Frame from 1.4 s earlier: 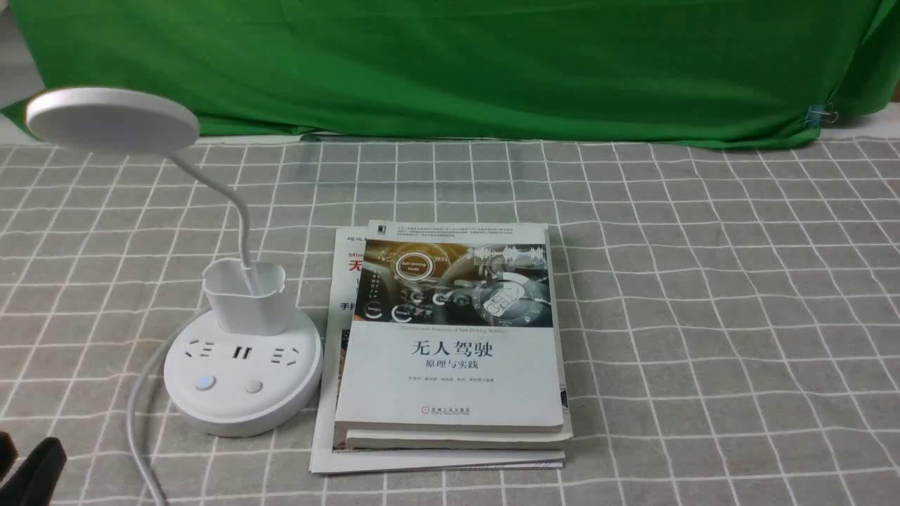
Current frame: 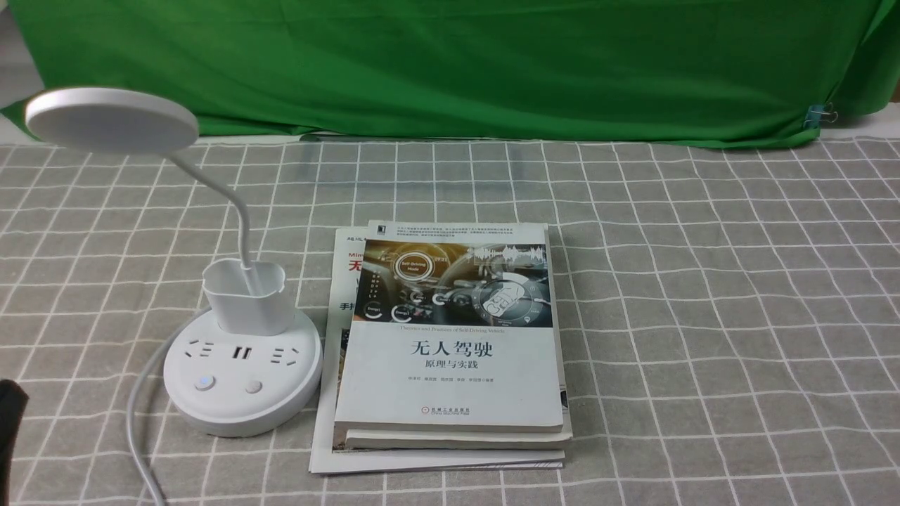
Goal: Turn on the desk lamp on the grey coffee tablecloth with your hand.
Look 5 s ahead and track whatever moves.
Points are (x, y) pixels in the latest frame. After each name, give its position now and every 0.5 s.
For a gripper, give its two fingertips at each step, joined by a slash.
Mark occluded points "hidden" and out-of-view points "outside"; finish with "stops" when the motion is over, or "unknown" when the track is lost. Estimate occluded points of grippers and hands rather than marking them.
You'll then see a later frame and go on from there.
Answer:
black robot gripper: (0, 382)/(10, 382) outside (67, 391)/(76, 416) (123, 379)/(127, 404) (217, 370)/(213, 394) (261, 373)/(256, 395) (305, 376)/(299, 396) (316, 376)/(310, 395) (320, 378)/(314, 397) (316, 373)/(310, 393) (273, 364)/(272, 381)

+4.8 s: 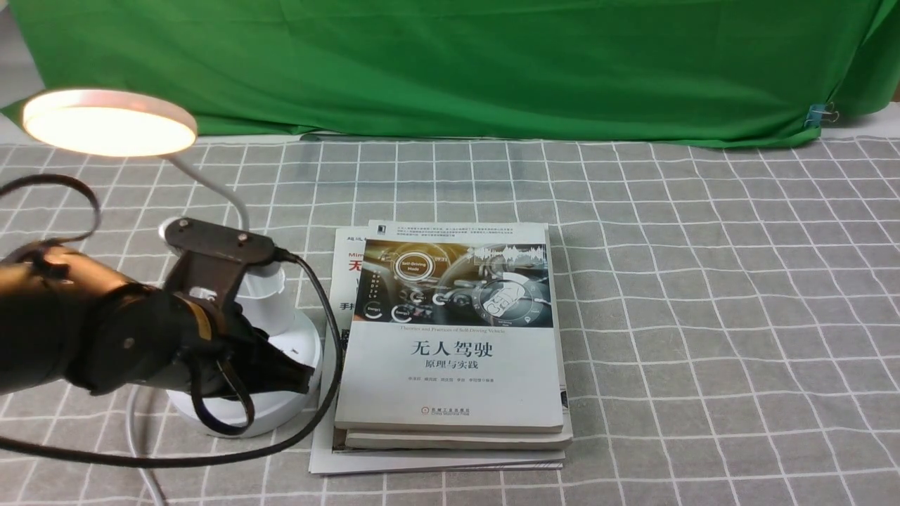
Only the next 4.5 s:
black robot gripper: (312, 370)/(307, 389) (215, 355)/(219, 370) (118, 341)/(132, 350) (34, 331)/(55, 337) (6, 359)/(27, 363) (0, 431)/(17, 433) stops

